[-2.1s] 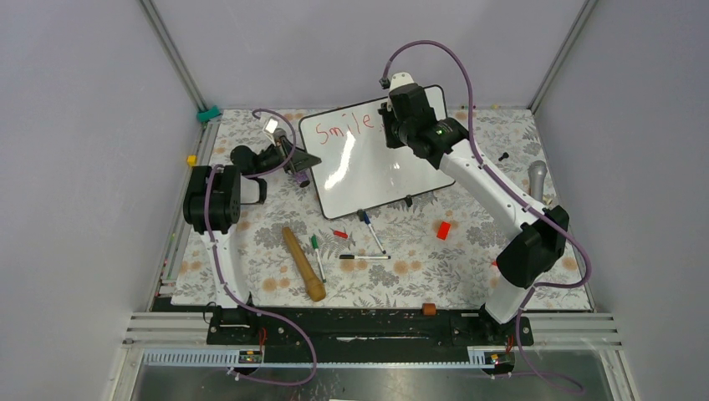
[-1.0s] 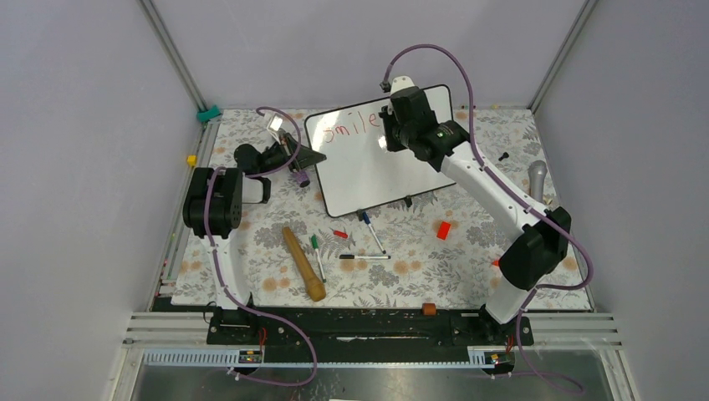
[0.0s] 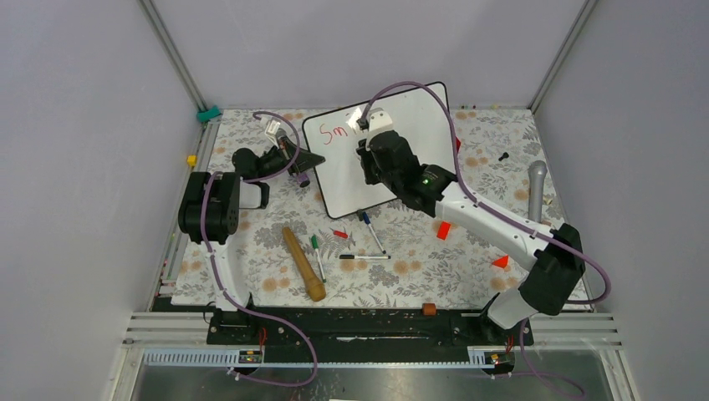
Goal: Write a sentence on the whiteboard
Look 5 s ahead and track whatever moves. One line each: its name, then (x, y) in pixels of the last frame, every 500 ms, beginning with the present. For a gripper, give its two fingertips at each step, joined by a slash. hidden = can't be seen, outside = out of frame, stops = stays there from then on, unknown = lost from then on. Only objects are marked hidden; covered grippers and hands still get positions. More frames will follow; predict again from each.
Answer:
robot's right gripper: (364, 162)/(367, 161) (371, 155)/(374, 154) (372, 153)/(375, 152) (361, 156)/(364, 155) (348, 163)/(351, 162) (346, 172)/(349, 171) (344, 173)/(347, 171) stops

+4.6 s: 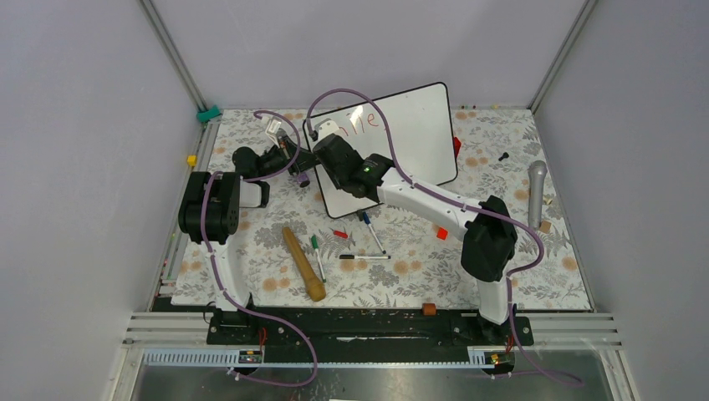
robot's right gripper: (341, 172)/(344, 170) (341, 175)/(343, 173) (345, 176)/(348, 175) (345, 179)/(348, 177) (342, 183)/(345, 181) (342, 177)/(345, 175) (344, 168)/(347, 166) (345, 169)/(348, 167) (347, 171)/(350, 169) (351, 168)/(354, 166) (354, 164)/(357, 162)

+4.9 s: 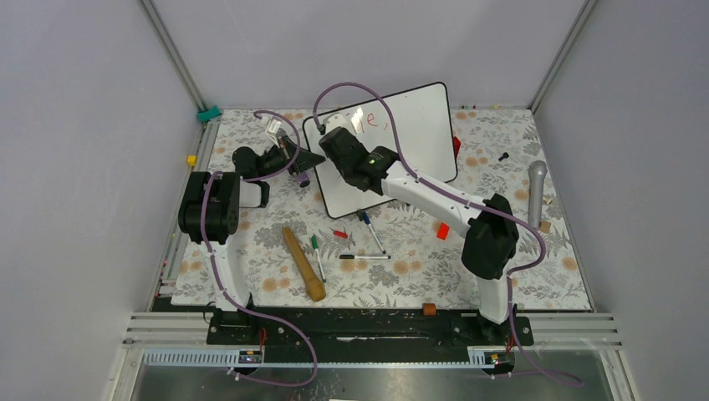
robot's right gripper: (354, 165)/(357, 163) (351, 160)/(354, 159) (347, 157)/(350, 156) (348, 159)/(350, 158) (352, 167)/(354, 165) (355, 174)/(357, 173) (356, 175)/(359, 174) (357, 173)/(360, 172) (370, 173)/(373, 172) (368, 177)/(371, 176) (369, 169)/(372, 168)

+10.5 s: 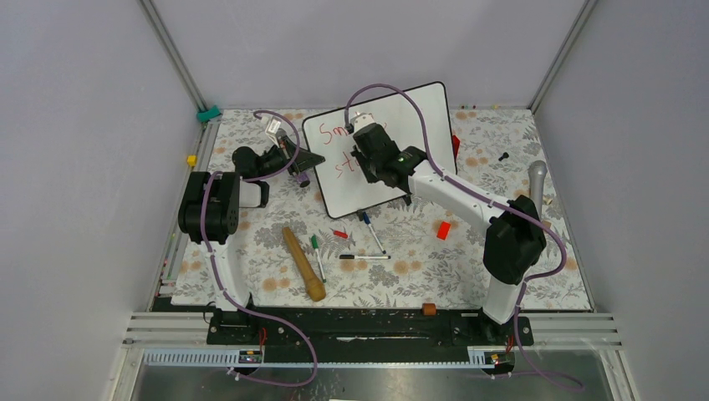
robot's right gripper: (371, 169)/(374, 168) (376, 157)/(379, 156) (376, 158)/(378, 157) (374, 160)/(376, 159) (373, 158)/(376, 157) (375, 162)/(378, 161) (376, 162)/(378, 161) (377, 157)/(379, 156) (377, 156)/(380, 154) (378, 163)/(381, 162) (378, 174)/(380, 173)

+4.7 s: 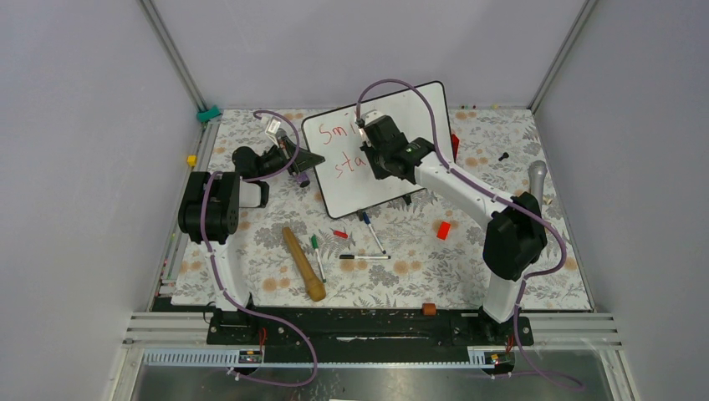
red marker: hidden hidden hidden hidden (421, 145) (409, 147) (399, 150) hidden hidden hidden hidden
robot's right gripper: (379, 169)/(381, 168) (375, 175)/(378, 174) (386, 157)/(389, 156) (423, 149)/(426, 148) (418, 146)/(421, 146) (407, 148)/(410, 148) (396, 150)/(399, 149) stops

